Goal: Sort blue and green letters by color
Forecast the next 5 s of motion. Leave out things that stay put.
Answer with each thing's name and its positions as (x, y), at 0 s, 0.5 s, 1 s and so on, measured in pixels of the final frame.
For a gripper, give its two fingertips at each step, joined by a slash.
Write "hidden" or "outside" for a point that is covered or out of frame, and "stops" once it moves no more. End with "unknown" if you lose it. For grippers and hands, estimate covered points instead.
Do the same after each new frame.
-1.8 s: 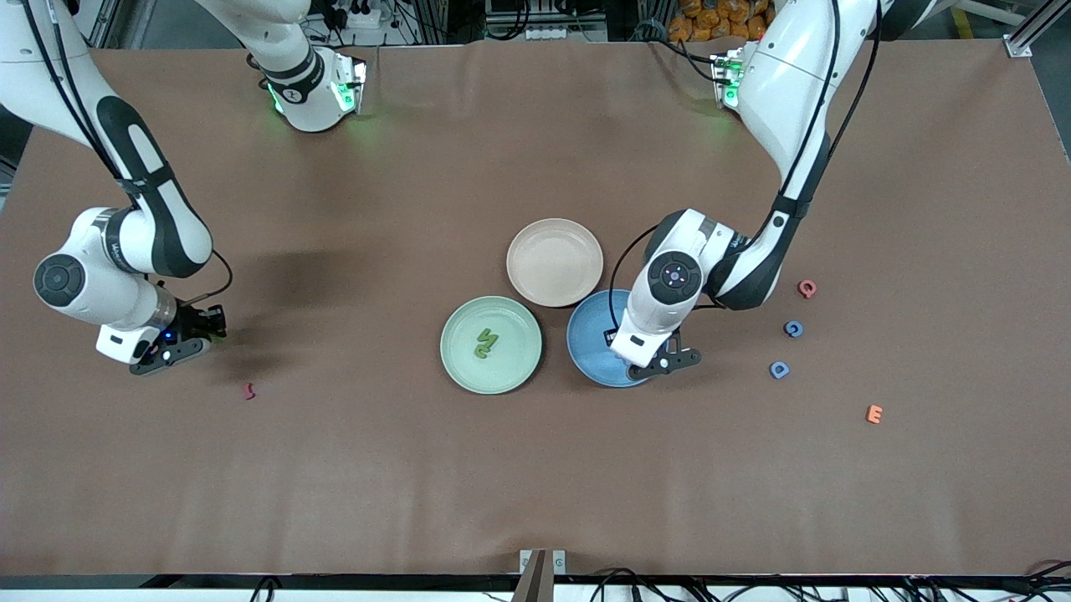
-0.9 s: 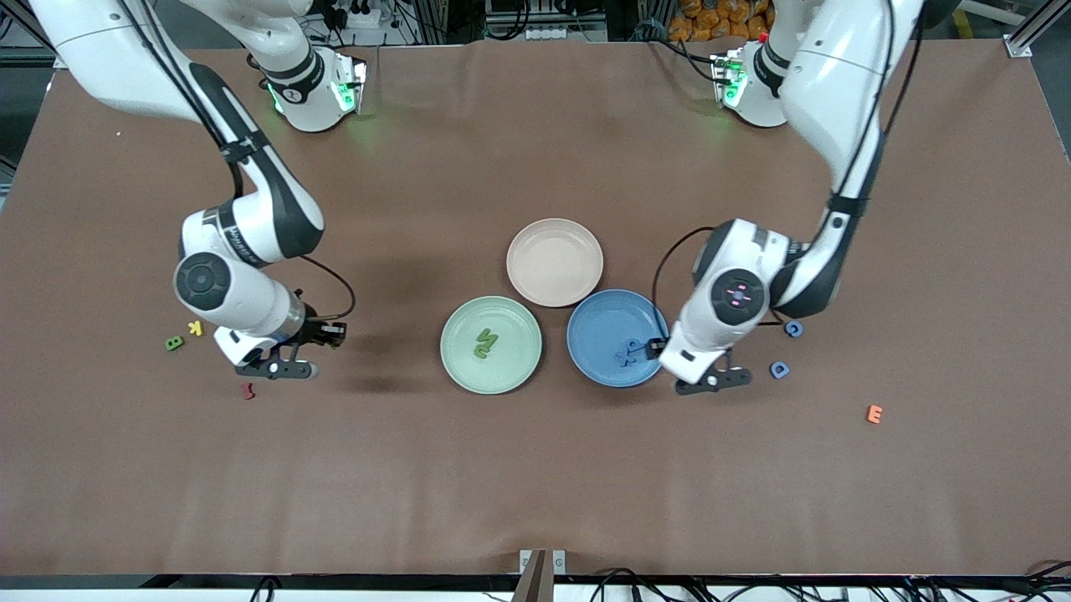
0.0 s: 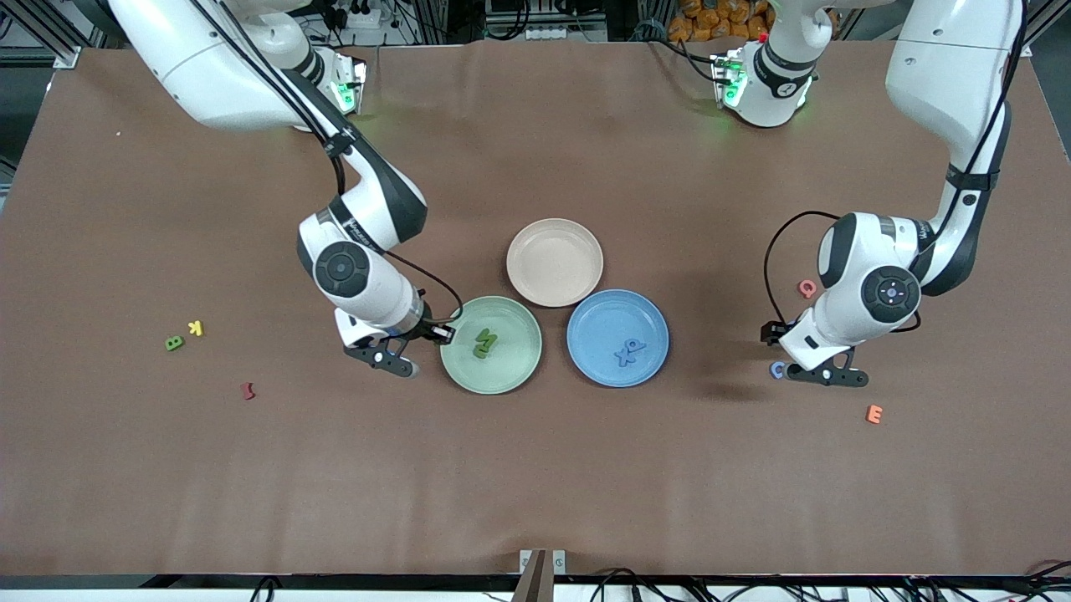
left gripper: (449, 341)/(453, 329) (487, 343)/(494, 331) (495, 350)/(502, 338) (476, 359)/(483, 346) (426, 361)/(432, 348) (378, 353)/(381, 338) (308, 348)/(311, 331) (253, 345)/(253, 326) (185, 342)/(185, 323) (150, 342)/(151, 325) (134, 345)/(137, 330)

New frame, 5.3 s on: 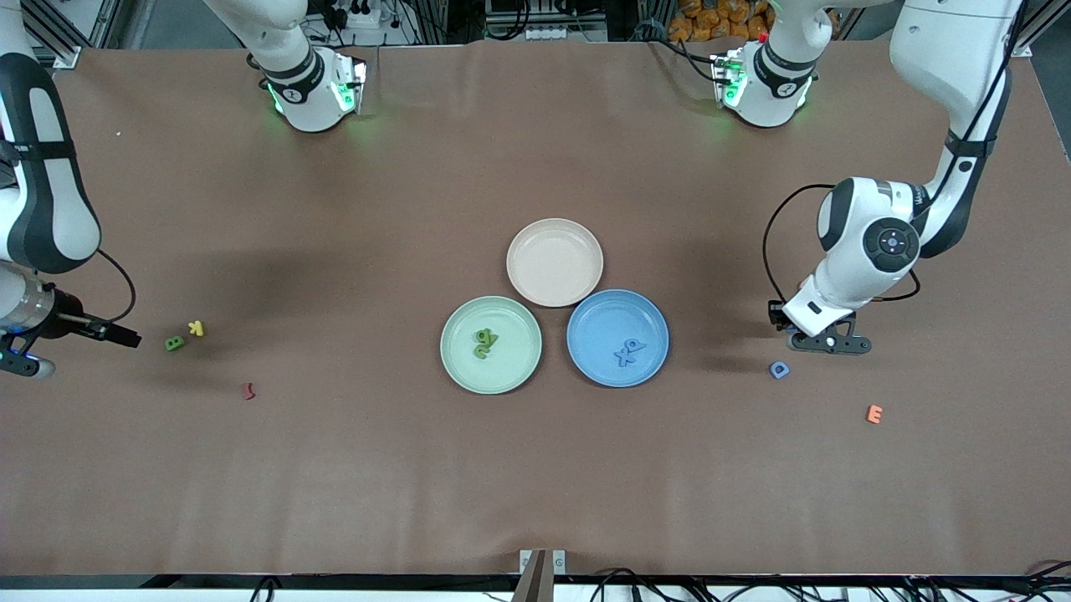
left gripper: (136, 348)/(141, 334) (144, 354)/(152, 346) (161, 360)/(171, 350) (164, 361)/(176, 351) (168, 361)/(180, 351) (171, 359)/(183, 349) (172, 358)/(184, 348) (172, 358)/(184, 348) (169, 355)/(181, 345) (165, 352)/(177, 342) (157, 350)/(170, 337)
right gripper: (771, 321)/(770, 306) (733, 319)/(729, 304) (681, 311)/(678, 296) (642, 306)/(639, 291) (613, 327)/(612, 314) (610, 346)/(610, 333) (612, 357)/(612, 344) (611, 361)/(611, 348) (672, 361)/(674, 348) (725, 357)/(727, 343) (744, 361)/(745, 346)

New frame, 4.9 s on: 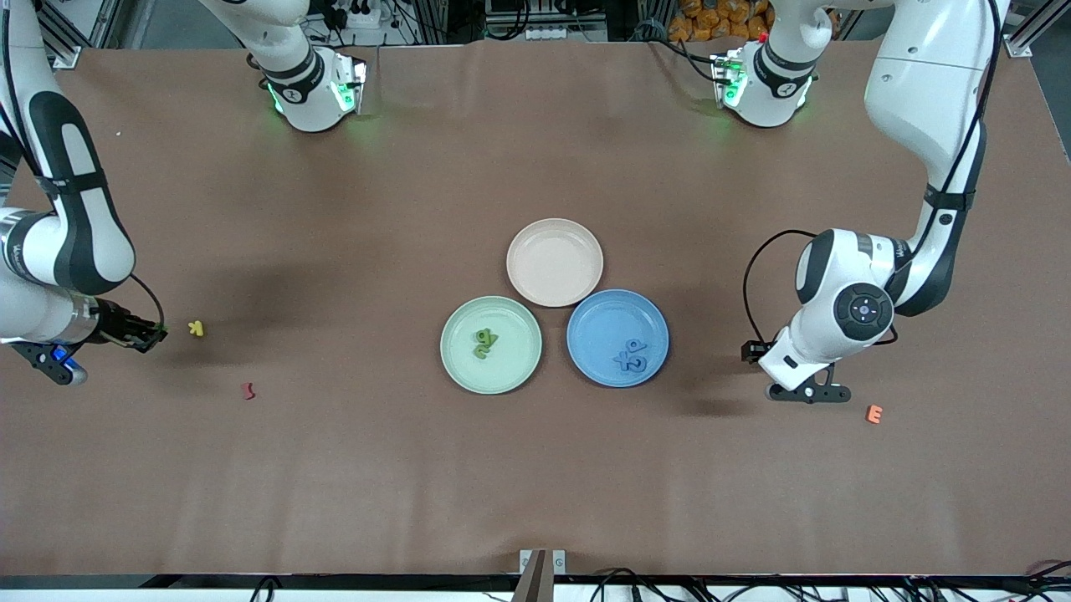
green letter B: (159, 334) (201, 339) (290, 338) (369, 323) hidden hidden (499, 331) (507, 328) stops
left gripper: (151, 350)/(164, 336) (196, 356)/(208, 343) (285, 359)/(297, 343) (368, 341)/(377, 327) (432, 332)/(440, 320) (468, 335)/(476, 323) (480, 341)/(489, 331) (482, 349)/(490, 339) (471, 357)/(479, 347) (441, 349)/(450, 337) (409, 332)/(416, 319)
right gripper: (743, 360)/(745, 344) (748, 372)/(750, 357) (753, 381)/(753, 366) (752, 377)/(752, 362) (751, 374)/(751, 359) (750, 372)/(751, 357) (752, 371)/(754, 355) (755, 373)/(755, 355) (755, 373)/(755, 355) (756, 373)/(756, 356) (760, 364)/(758, 347)

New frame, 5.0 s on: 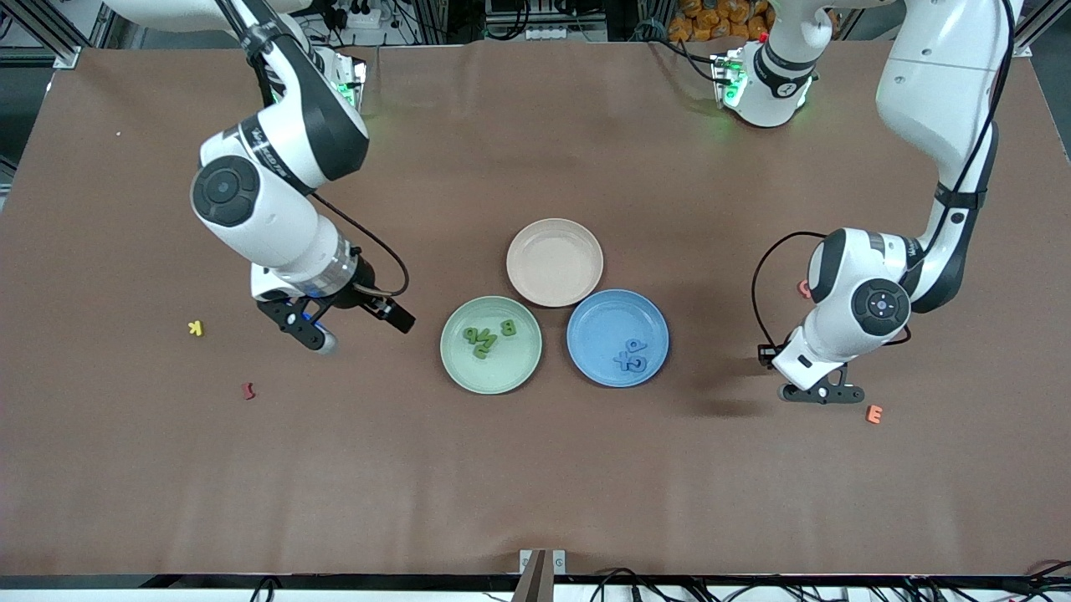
left gripper: (407, 331)/(413, 318) (353, 315)/(360, 300) (288, 298)/(292, 277) (238, 292)/(240, 269) (219, 290)/(221, 265) (216, 287)/(218, 262) (215, 286)/(216, 260) (213, 286)/(214, 258) (202, 278)/(203, 250) (187, 272)/(187, 242) (175, 273)/(175, 241)
right gripper: (760, 363)/(758, 346) (714, 347)/(713, 332) (666, 331)/(664, 316) (633, 329)/(631, 314) (617, 341)/(617, 327) (613, 347)/(613, 334) (614, 352)/(615, 338) (656, 369)/(658, 356) (722, 384)/(722, 370) (764, 389)/(764, 374) (790, 390)/(789, 374)

